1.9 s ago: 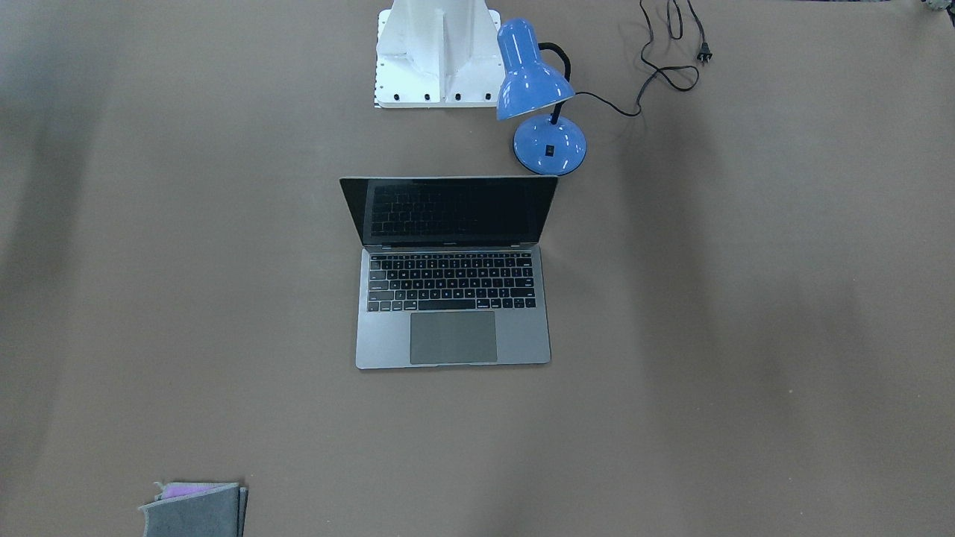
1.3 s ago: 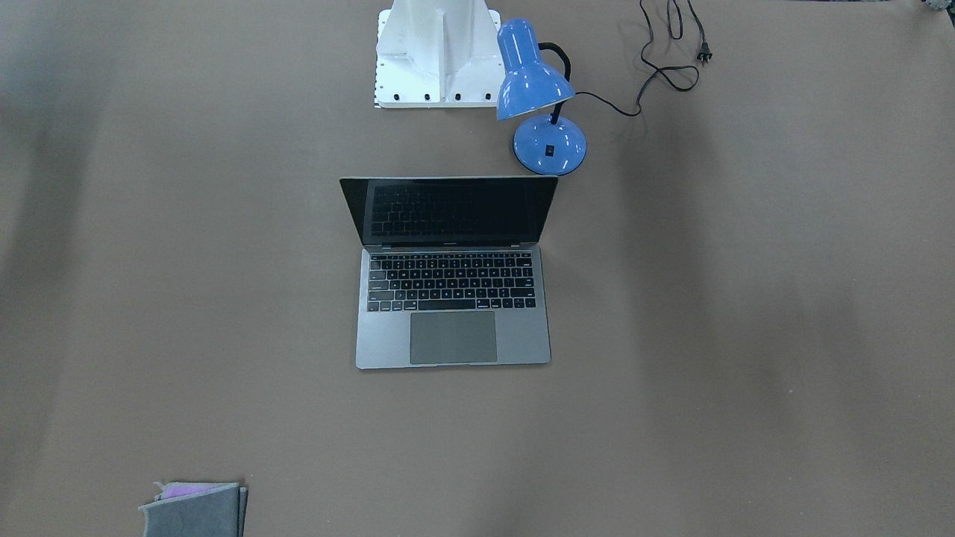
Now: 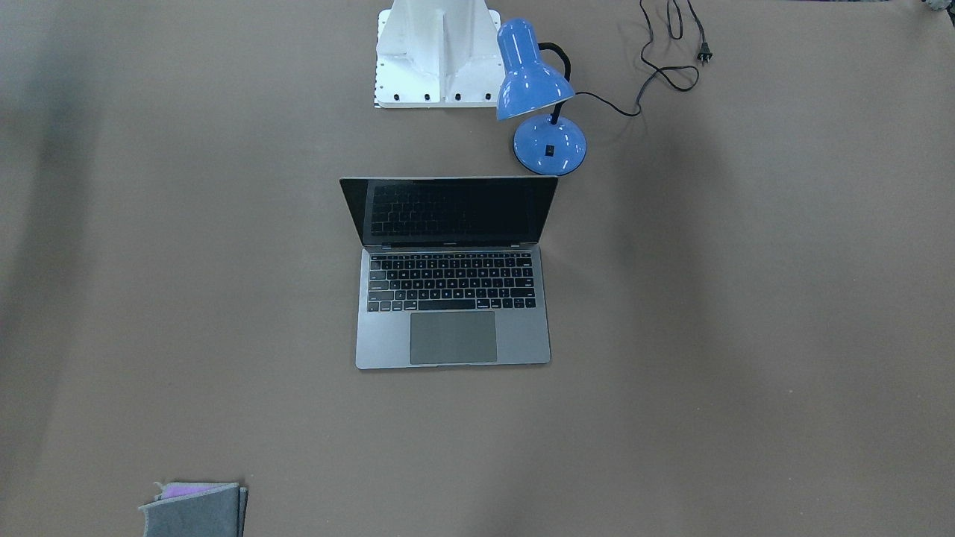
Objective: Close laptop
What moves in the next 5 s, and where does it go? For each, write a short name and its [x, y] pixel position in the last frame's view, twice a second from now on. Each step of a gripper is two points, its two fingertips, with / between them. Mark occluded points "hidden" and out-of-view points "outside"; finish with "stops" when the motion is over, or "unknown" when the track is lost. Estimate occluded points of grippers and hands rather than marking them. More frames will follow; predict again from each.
robot's left gripper: outside outside outside [948, 225]/[893, 197] [838, 226]/[828, 220] [731, 200]/[731, 200] [663, 182]/[663, 182] [628, 174]/[628, 174] [600, 172]/[600, 172] [575, 163]/[575, 163] [550, 159]/[550, 159]
robot's right gripper: outside outside outside outside [40, 175]/[34, 177] [123, 171]/[123, 171] [191, 146]/[191, 146] [261, 115]/[261, 115] [303, 102]/[303, 102] [327, 108]/[327, 108] [340, 140]/[340, 140]

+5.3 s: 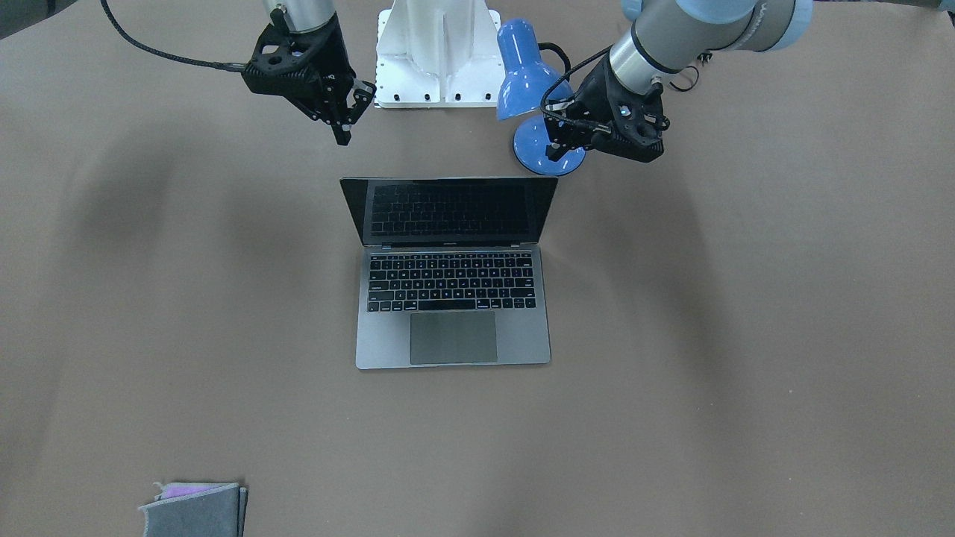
silver laptop: [451, 273] [451, 279] [451, 285] [451, 295] [452, 307] stops
robot's left gripper: [542, 159]/[542, 159] [529, 164]/[529, 164] [520, 177]/[520, 177] [522, 210]/[522, 210] [525, 253]/[525, 253] [523, 295]/[523, 295] [533, 330]/[533, 330] [535, 352]/[535, 352] [527, 352]/[527, 352] [531, 320]/[531, 320] [616, 244]/[616, 244]
robot's right gripper: [351, 150]/[351, 150] [363, 172]/[363, 172] [364, 201]/[364, 201] [363, 223]/[363, 223] [367, 250]/[367, 250] [383, 293]/[383, 293] [394, 335]/[394, 335] [392, 348]/[392, 348] [388, 353]/[388, 353] [345, 341]/[345, 341] [230, 276]/[227, 276]

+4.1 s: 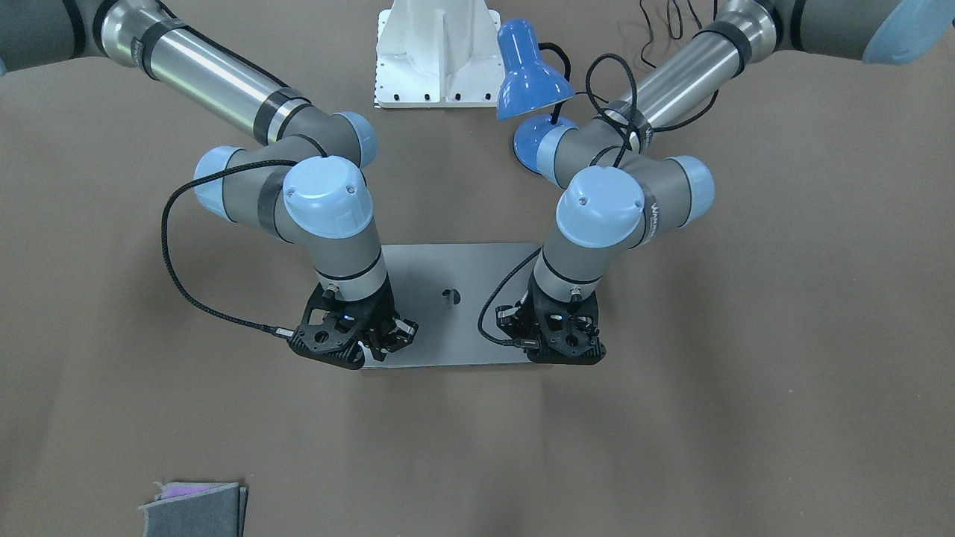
robot's left gripper: [526, 348]/[526, 348] [544, 300]/[544, 300] [659, 233]/[652, 232] [873, 225]/[808, 209] outside/[936, 174] outside/[952, 164] outside outside outside stops
robot's right gripper: [384, 356]/[384, 356] [316, 322]/[316, 322] [197, 268]/[186, 267] [59, 233]/outside outside outside outside outside stops

